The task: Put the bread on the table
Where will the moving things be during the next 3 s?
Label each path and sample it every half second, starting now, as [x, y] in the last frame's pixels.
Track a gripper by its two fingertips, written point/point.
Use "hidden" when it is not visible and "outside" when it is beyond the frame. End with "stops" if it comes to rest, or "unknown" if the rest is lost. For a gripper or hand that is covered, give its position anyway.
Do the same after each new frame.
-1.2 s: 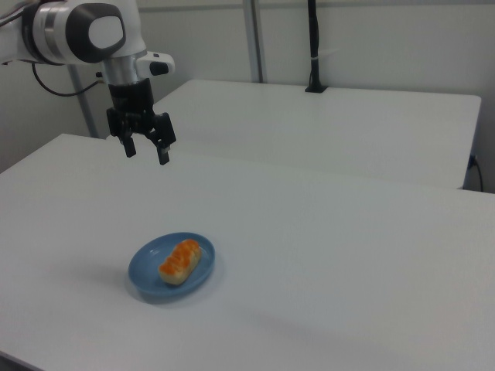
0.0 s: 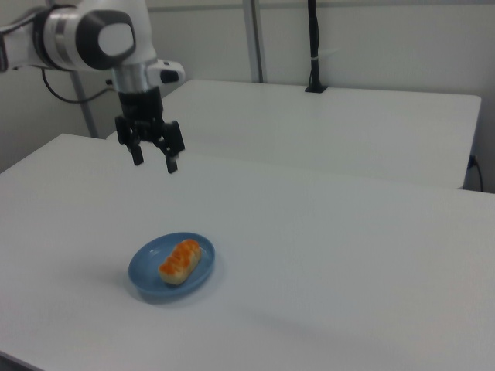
orange-topped bread roll: [180, 262] [180, 262] [204, 254] [242, 242] [277, 231] [285, 235] [291, 238]
gripper: [174, 173]/[143, 166] [186, 244]/[156, 238] [190, 268]/[167, 265] [217, 229]/[201, 227] [292, 239]/[274, 237] [308, 237]/[278, 233] [250, 180]/[220, 173]

